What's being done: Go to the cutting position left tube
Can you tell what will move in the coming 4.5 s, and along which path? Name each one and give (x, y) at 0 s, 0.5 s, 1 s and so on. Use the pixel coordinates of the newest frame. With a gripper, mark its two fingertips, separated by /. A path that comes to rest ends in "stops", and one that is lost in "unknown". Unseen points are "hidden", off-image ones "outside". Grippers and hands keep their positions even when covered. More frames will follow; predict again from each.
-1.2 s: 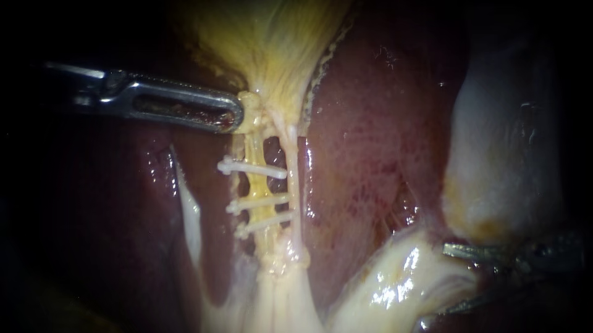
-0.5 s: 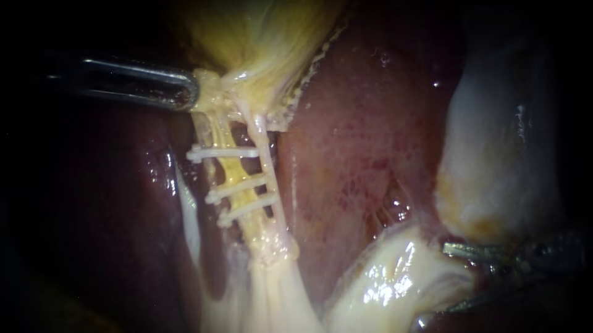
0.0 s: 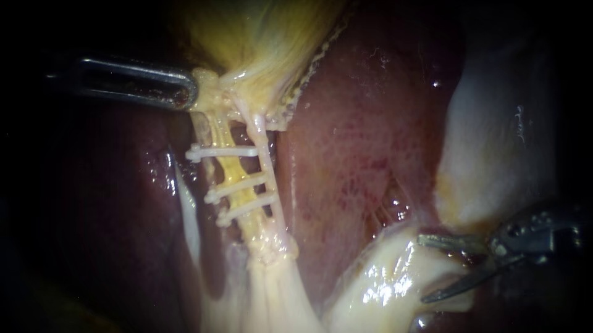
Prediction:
yellow tube with white clips: (236, 178) (236, 178) (236, 178) (237, 178) (238, 179) (238, 179) (234, 180) (222, 183) (215, 189) (209, 193)
thin pink tube: (270, 176) (270, 176) (270, 176) (270, 176) (270, 176) (269, 176) (268, 177) (267, 178) (264, 182) (261, 186)
right gripper: (419, 239)/(422, 300) (361, 208)/(365, 264) (324, 184)/(325, 233) (301, 176)/(298, 219) (277, 168)/(270, 205) (255, 162)/(244, 195) (227, 165)/(216, 197) (176, 167)/(177, 197) (156, 170)/(160, 205) (140, 173)/(145, 211)

